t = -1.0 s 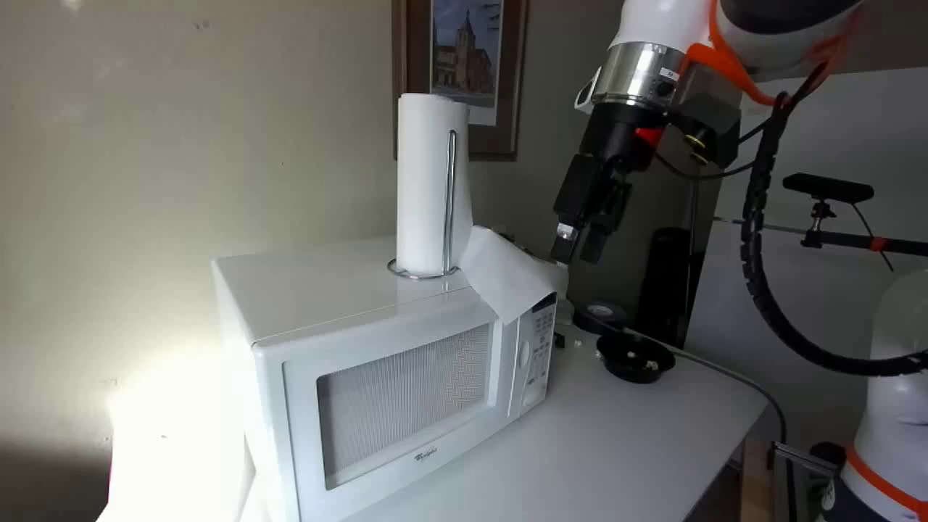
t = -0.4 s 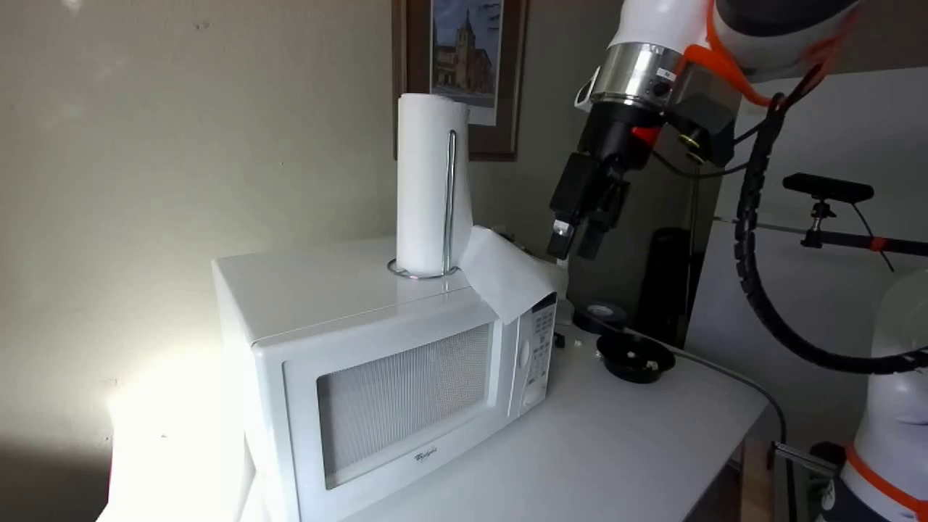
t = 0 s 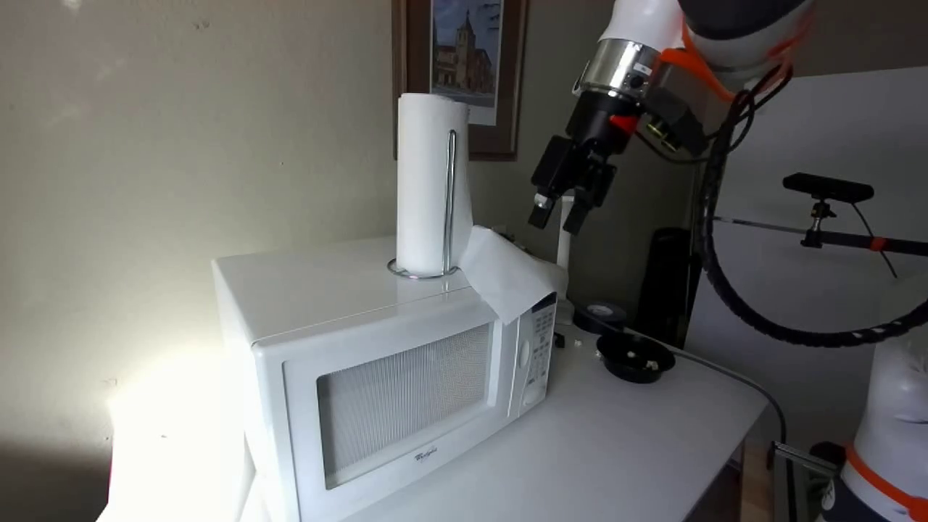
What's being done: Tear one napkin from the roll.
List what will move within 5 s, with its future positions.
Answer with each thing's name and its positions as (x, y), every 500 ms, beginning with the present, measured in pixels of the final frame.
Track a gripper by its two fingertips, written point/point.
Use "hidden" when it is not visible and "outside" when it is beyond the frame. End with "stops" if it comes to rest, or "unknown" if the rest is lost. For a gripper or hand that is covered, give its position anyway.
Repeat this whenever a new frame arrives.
gripper: (568, 232)/(537, 228) (541, 226)/(519, 229) (534, 229)/(515, 236) (525, 227)/(508, 235) (511, 234)/(497, 242) (493, 241)/(488, 244) (488, 239)/(488, 239) (497, 245)/(497, 245) (498, 244)/(498, 244) (506, 250)/(506, 250) (514, 251)/(514, 251)

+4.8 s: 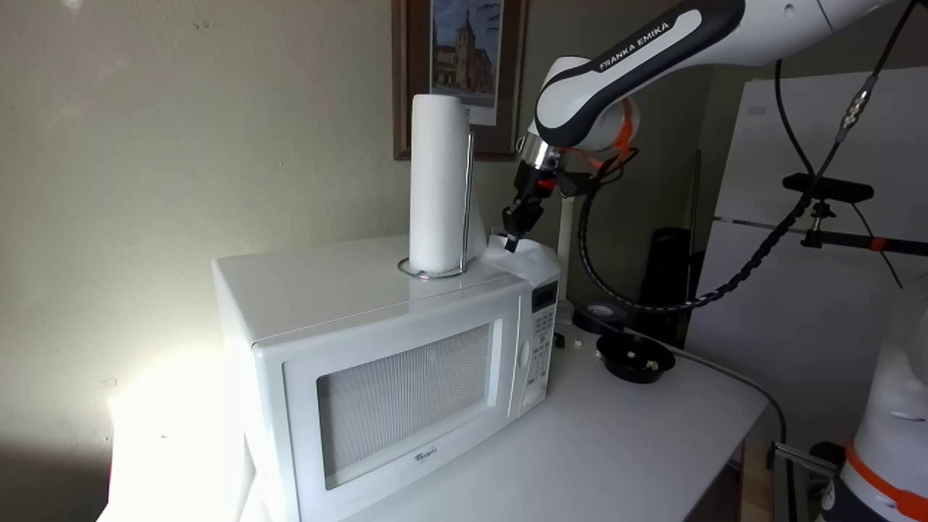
white paper napkin: (509, 251) (516, 251) (520, 251) (527, 252) (547, 257) (570, 254) (585, 243) (594, 252) (594, 303) (593, 353) (592, 365)
gripper: (511, 251)/(511, 251) (519, 253)/(518, 253) (522, 254)/(522, 254) (527, 255)/(527, 255) (543, 257)/(543, 257) (549, 250)/(548, 250) (561, 224)/(560, 224) (579, 211)/(578, 211) (590, 217)/(581, 218) (598, 215)/(577, 216) (600, 205)/(577, 204)

